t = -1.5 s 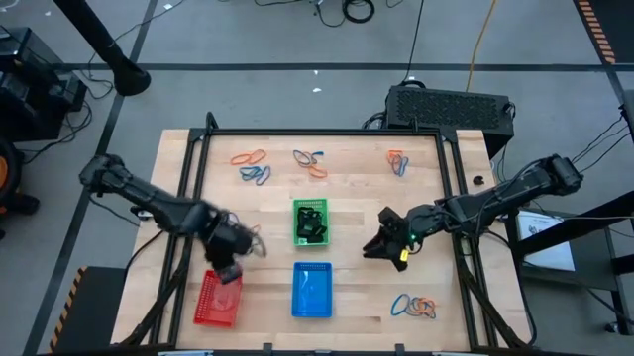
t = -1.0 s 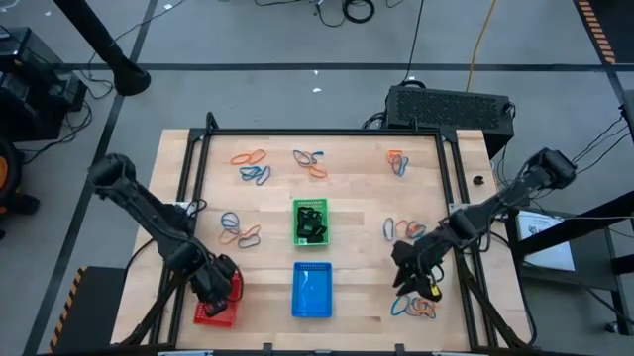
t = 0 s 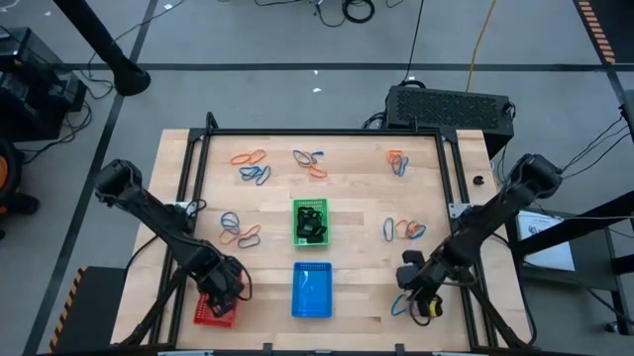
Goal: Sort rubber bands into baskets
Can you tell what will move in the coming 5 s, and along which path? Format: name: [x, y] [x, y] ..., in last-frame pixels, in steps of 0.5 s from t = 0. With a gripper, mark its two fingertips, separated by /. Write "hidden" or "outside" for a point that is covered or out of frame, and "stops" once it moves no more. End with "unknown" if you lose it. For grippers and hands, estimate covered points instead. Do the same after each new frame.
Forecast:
blue rubber band: [400, 305] [399, 305] [399, 305] [398, 305] [398, 305] [398, 306] [369, 294] [350, 286] [346, 283] [342, 280] [307, 288]
robot's left gripper: [211, 293]/[217, 304] [247, 271]/[252, 281] [295, 243]/[297, 255] [299, 234]/[302, 246] [308, 223]/[312, 233] [309, 222]/[314, 230] [308, 250]/[305, 260] [319, 261]/[316, 266] [339, 268]/[336, 273] [338, 273]/[338, 274] [324, 297]/[324, 297]
robot's right gripper: [408, 300]/[406, 292] [402, 306]/[400, 298] [398, 302]/[398, 295] [405, 302]/[405, 294] [401, 297]/[401, 291] [404, 299]/[404, 299] [376, 285]/[376, 285] [348, 272]/[348, 272] [345, 274]/[345, 274] [345, 278]/[345, 278] [346, 281]/[347, 273]

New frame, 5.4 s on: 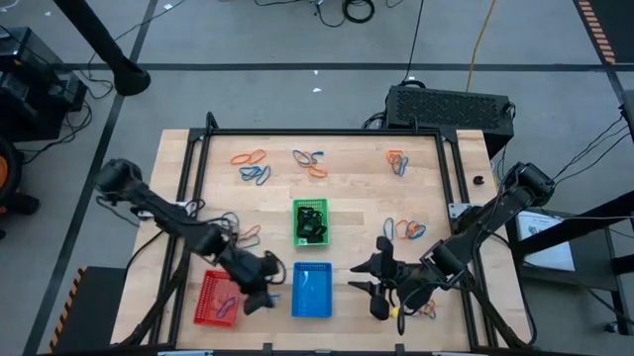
blue rubber band: [273, 297] [253, 300] [232, 304] [224, 306] stops
robot's left gripper: [271, 308]/[271, 308] [218, 298]/[218, 298] [220, 290]/[223, 296] [231, 272]/[235, 280] [234, 218]/[239, 227] [234, 216]/[239, 224] [235, 220]/[240, 228] [239, 226]/[240, 227] [245, 220]/[245, 221] [247, 218]/[250, 221] [242, 215]/[248, 222]
robot's right gripper: [349, 281]/[351, 270] [344, 264]/[346, 254] [344, 268]/[346, 257] [345, 273]/[347, 263] [344, 274]/[347, 265] [344, 274]/[348, 266] [345, 275]/[348, 267] [346, 275]/[349, 266] [346, 275]/[349, 266] [346, 275]/[349, 267] [347, 280]/[350, 271]

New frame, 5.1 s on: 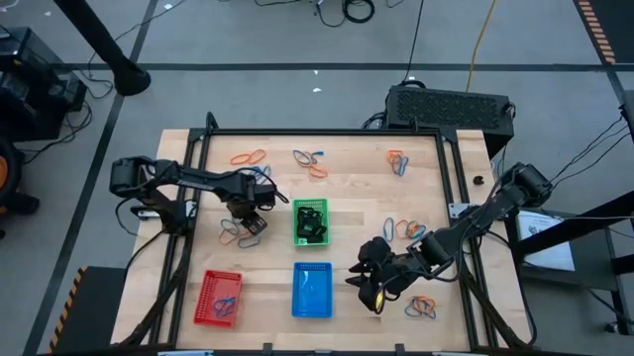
robot's left gripper: [242, 215]/[249, 222] [244, 218]/[245, 218] [250, 250]/[250, 250] [217, 291]/[217, 291] [223, 303]/[223, 303] [218, 294]/[218, 295] [215, 288]/[217, 293] [226, 284]/[228, 292] [238, 270]/[240, 278] [244, 261]/[247, 270] [267, 256]/[268, 266]
robot's right gripper: [347, 280]/[350, 271] [347, 280]/[350, 271] [347, 281]/[349, 272] [345, 271]/[347, 262] [385, 242]/[390, 234] [422, 240]/[427, 232] [424, 234]/[429, 227] [425, 228]/[431, 220] [422, 232]/[427, 225] [425, 234]/[425, 234] [410, 228]/[410, 228]

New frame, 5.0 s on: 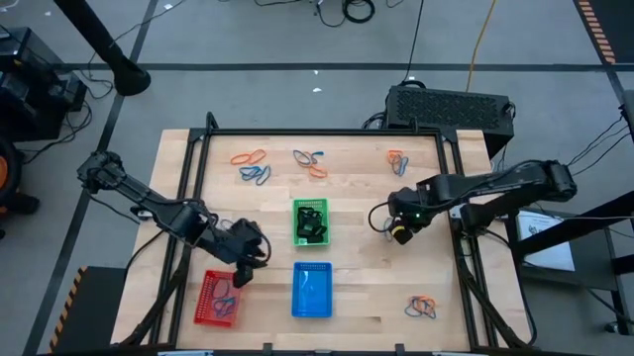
blue rubber band: hidden hidden hidden hidden [357, 245] [356, 250] [356, 252] [356, 250] [355, 251] [354, 251] [338, 252]
robot's left gripper: [267, 256]/[268, 266] [288, 255]/[288, 264] [295, 267]/[296, 276] [295, 270]/[295, 278] [321, 262]/[320, 270] [341, 251]/[343, 254] [344, 246]/[346, 249] [352, 254]/[354, 256] [353, 254]/[355, 256] [353, 254]/[353, 254] [347, 258]/[348, 259]
robot's right gripper: [410, 228]/[410, 228] [400, 222]/[400, 222] [418, 230]/[418, 230] [401, 251]/[401, 251] [379, 245]/[379, 245] [357, 247]/[357, 247] [356, 246]/[356, 246] [356, 245]/[356, 245] [356, 245]/[356, 245] [356, 245]/[356, 245] [356, 254]/[360, 247]

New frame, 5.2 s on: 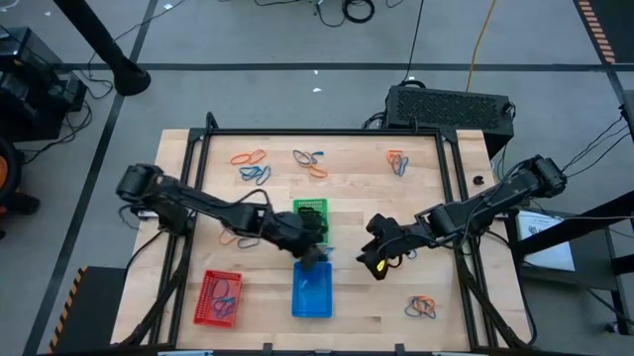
blue rubber band: [327, 252] [254, 264] hidden hidden hidden hidden hidden hidden [224, 301] stops
robot's left gripper: [327, 260]/[327, 260] [249, 268]/[249, 268] [218, 291]/[219, 291] [220, 297]/[222, 298] [203, 301]/[212, 308] [200, 304]/[210, 311] [223, 297]/[231, 305] [249, 281]/[255, 290] [249, 280]/[256, 290] [251, 282]/[257, 291] [266, 277]/[272, 287]
robot's right gripper: [358, 258]/[362, 250] [353, 232]/[359, 226] [384, 188]/[393, 183] [406, 160]/[415, 158] [399, 167]/[408, 165] [402, 171]/[403, 171] [400, 163]/[400, 163] [407, 165]/[408, 165] [404, 173]/[410, 172] [406, 178]/[409, 177] [402, 170]/[402, 170]

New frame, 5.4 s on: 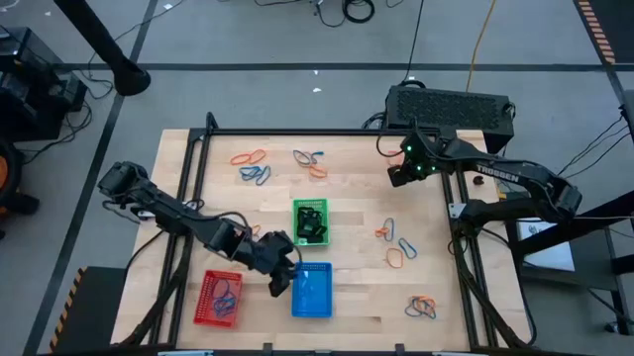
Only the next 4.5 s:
blue rubber band: hidden hidden hidden hidden hidden hidden hidden [372, 196] [365, 228] [352, 253]
robot's left gripper: [295, 267]/[298, 277] [299, 266]/[301, 276] [298, 267]/[300, 277] [315, 257]/[316, 268] [327, 245]/[327, 255] [326, 247]/[327, 256] [328, 245]/[328, 254] [348, 246]/[349, 252] [347, 244]/[344, 260] [347, 247]/[343, 262]
robot's right gripper: [405, 175]/[405, 175] [411, 186]/[416, 185] [408, 198]/[412, 197] [387, 190]/[387, 190] [416, 191]/[418, 191] [407, 197]/[417, 195] [407, 199]/[407, 199] [374, 204]/[374, 204] [366, 235]/[366, 235] [351, 262]/[351, 262]

